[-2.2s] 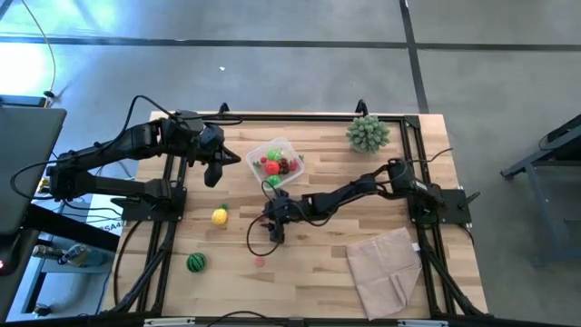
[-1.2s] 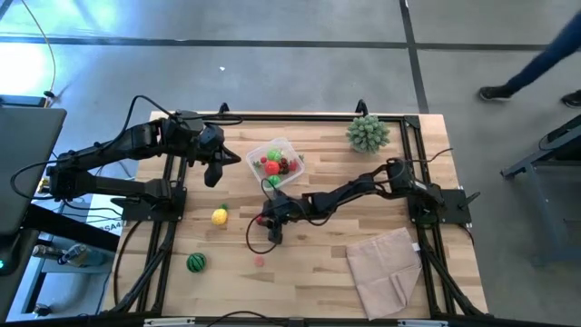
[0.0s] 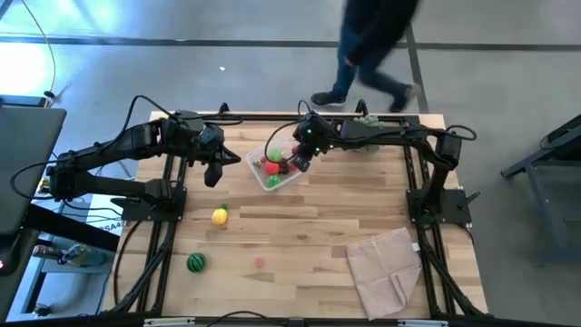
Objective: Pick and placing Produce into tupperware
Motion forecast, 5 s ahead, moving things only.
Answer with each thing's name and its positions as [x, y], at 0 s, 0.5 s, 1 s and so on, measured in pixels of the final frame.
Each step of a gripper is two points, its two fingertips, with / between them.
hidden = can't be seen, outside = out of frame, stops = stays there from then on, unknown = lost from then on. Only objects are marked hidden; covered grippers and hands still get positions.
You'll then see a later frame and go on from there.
red toy strawberry: [296, 150] hidden hidden [304, 161] hidden hidden hidden hidden hidden hidden hidden
clear plastic tupperware: [275, 164] [279, 168] [282, 175] [284, 190] [284, 194] stops
red toy tomato: [271, 168] [274, 170] [277, 175] [279, 191] [279, 196] stops
light green toy cabbage: [274, 156] [279, 159] [283, 162] hidden hidden hidden [290, 190] stops
green toy pepper: [273, 181] [273, 183] [272, 188] [273, 204] [273, 209] stops
dark purple toy grapes: [283, 167] hidden hidden hidden hidden hidden [291, 204] stops
robot's right gripper: [293, 153]/[295, 150] [291, 172]/[293, 168] [287, 189]/[289, 184] [286, 210]/[287, 205] [285, 214]/[286, 209] [285, 210]/[287, 200] [290, 171]/[293, 160] [300, 163]/[307, 157] [301, 165]/[312, 162] [295, 164]/[306, 162] [292, 162]/[304, 158]

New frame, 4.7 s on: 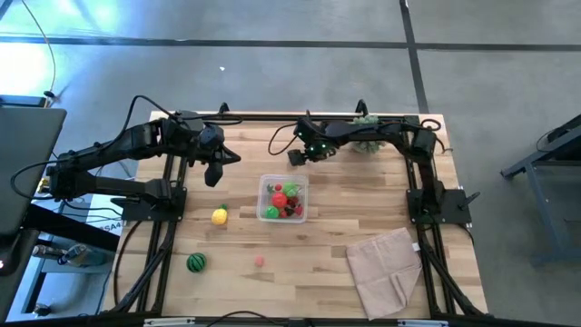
robot's right gripper: [296, 164]/[308, 162] [292, 162]/[302, 157] [288, 166]/[297, 158] [289, 169]/[295, 161] [286, 168]/[290, 162] [285, 166]/[288, 162] [283, 165]/[286, 161] [283, 166]/[288, 160] stops

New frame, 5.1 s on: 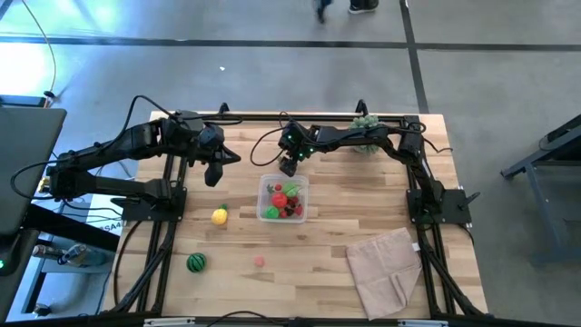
robot's right gripper: [280, 165]/[285, 156] [280, 165]/[285, 156] [281, 164]/[286, 155] [281, 165]/[286, 156] [282, 166]/[287, 157] [281, 164]/[285, 156] [281, 163]/[285, 157] [280, 163]/[283, 158] [279, 158]/[281, 155] [282, 143]/[285, 138] [282, 189]/[283, 183]

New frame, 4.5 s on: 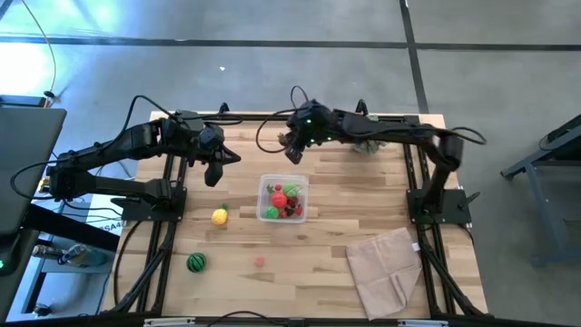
red toy strawberry: [283, 139] hidden hidden hidden [283, 209] stops
robot's right gripper: [282, 143]/[285, 138] [282, 189]/[283, 183] [280, 208]/[281, 203] [281, 207]/[283, 199] [280, 206]/[282, 197] [300, 172]/[301, 164] [361, 154]/[361, 154] [380, 167]/[380, 167] [377, 172]/[377, 172] stops

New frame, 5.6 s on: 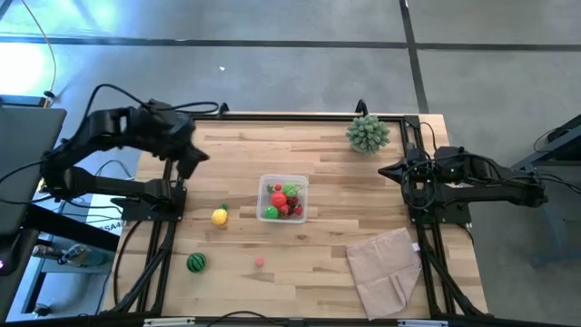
robot's left gripper: [211, 158]/[211, 158] [194, 178]/[195, 178] [214, 203]/[214, 203] [209, 210]/[209, 210] [210, 214]/[214, 215] [213, 217]/[224, 219] [214, 216]/[226, 218] [214, 208]/[229, 214] [217, 206]/[232, 213] [216, 208]/[228, 214] [217, 211]/[228, 216]

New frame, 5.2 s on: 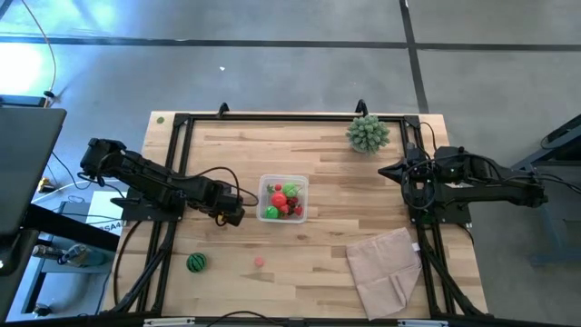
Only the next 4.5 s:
yellow toy pineapple: [220, 215] hidden hidden hidden hidden hidden hidden hidden hidden [273, 187]
robot's left gripper: [217, 211]/[228, 215] [225, 202]/[235, 207] [248, 166]/[257, 174] [268, 175]/[276, 184] [272, 184]/[279, 194] [272, 185]/[279, 194] [272, 184]/[280, 193] [268, 182]/[278, 195] [262, 177]/[271, 188] [234, 198]/[244, 206]

